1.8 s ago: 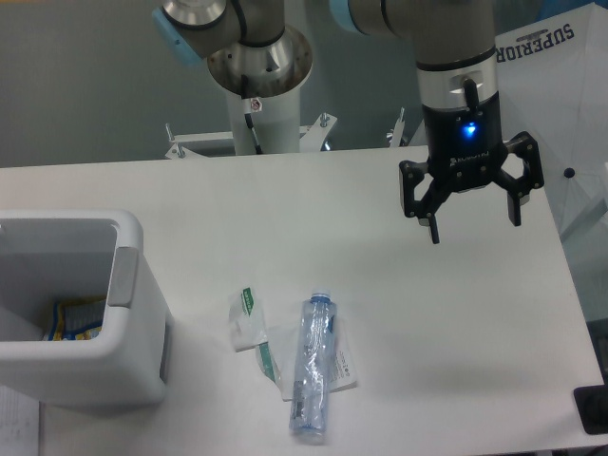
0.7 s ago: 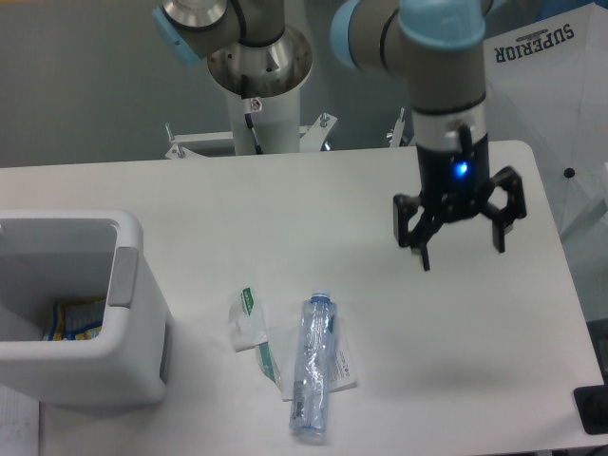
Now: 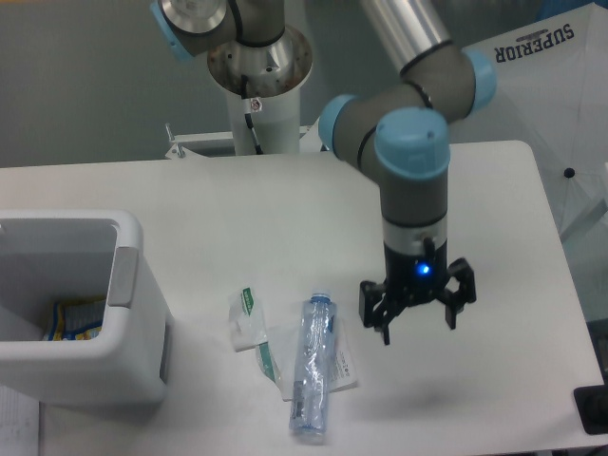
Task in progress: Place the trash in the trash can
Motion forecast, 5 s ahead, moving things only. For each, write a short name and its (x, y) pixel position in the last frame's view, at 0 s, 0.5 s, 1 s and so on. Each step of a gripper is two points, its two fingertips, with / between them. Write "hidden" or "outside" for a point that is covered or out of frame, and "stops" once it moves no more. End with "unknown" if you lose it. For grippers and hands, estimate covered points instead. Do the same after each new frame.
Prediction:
clear plastic bottle: (313, 367) (313, 367) (313, 367) (313, 367) (313, 367) (313, 367) (315, 368) (316, 369) (318, 367) (329, 373) (356, 385)
gripper: (444, 330)/(385, 344) (406, 366)/(348, 374) (371, 387)/(313, 391) (342, 396)/(287, 392) (340, 404)/(286, 399) (338, 403)/(287, 399) (332, 403)/(294, 400) (331, 404)/(298, 401) (333, 406)/(300, 403) (347, 408)/(314, 406) (403, 429)/(360, 438)

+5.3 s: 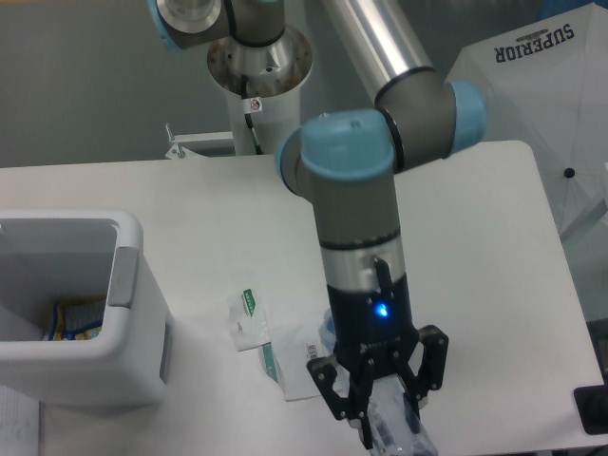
clear plastic bottle: (375, 394) (285, 378) (144, 356) (23, 333) (29, 323) (69, 324) (80, 324) stops
gripper: (417, 430)/(372, 445) (349, 409)/(295, 422) (165, 391)/(102, 394) (25, 370)/outside (16, 357)/outside (73, 336)/outside (285, 341)/(200, 359) (372, 327)/(308, 353) (409, 331)/(353, 349) (401, 343)/(346, 349) (394, 352)/(341, 357)

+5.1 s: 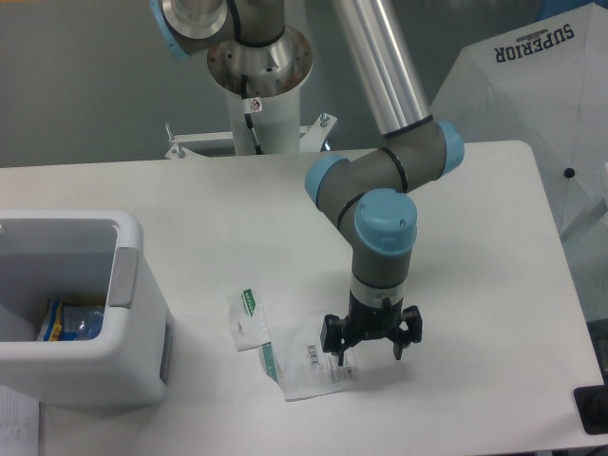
white and green plastic wrapper: (296, 352) (296, 352) (296, 352) (296, 352) (294, 352) (289, 349) (283, 350) (290, 370) (294, 388) (280, 360) (238, 320)
gripper: (396, 358)/(343, 363) (383, 365)/(331, 369) (372, 365)/(322, 369) (365, 367)/(320, 370) (355, 369)/(318, 371) (351, 368)/(322, 370) (338, 364)/(331, 364) (342, 366)/(342, 366) (362, 389)/(362, 389) (373, 346)/(373, 346) (294, 227)/(294, 227)

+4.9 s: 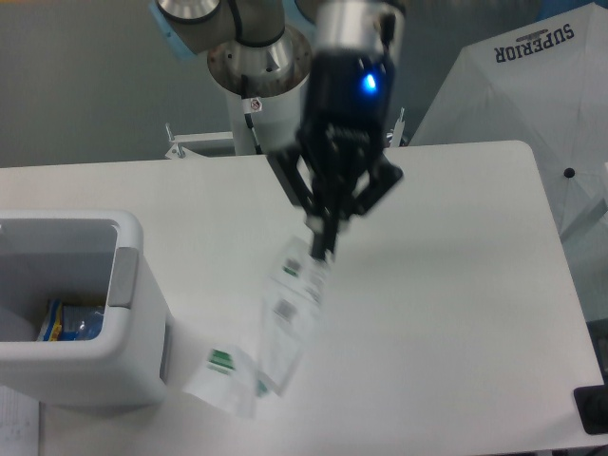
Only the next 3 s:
white and green plastic wrapper: (270, 337) (127, 277) (51, 249) (43, 254) (45, 273) (51, 319) (51, 319)
gripper: (315, 251)/(315, 251) (165, 163)/(165, 163) (77, 188)/(77, 188) (59, 214)/(59, 214) (70, 248)/(42, 229) (118, 250)/(53, 215) (328, 250)/(249, 237)

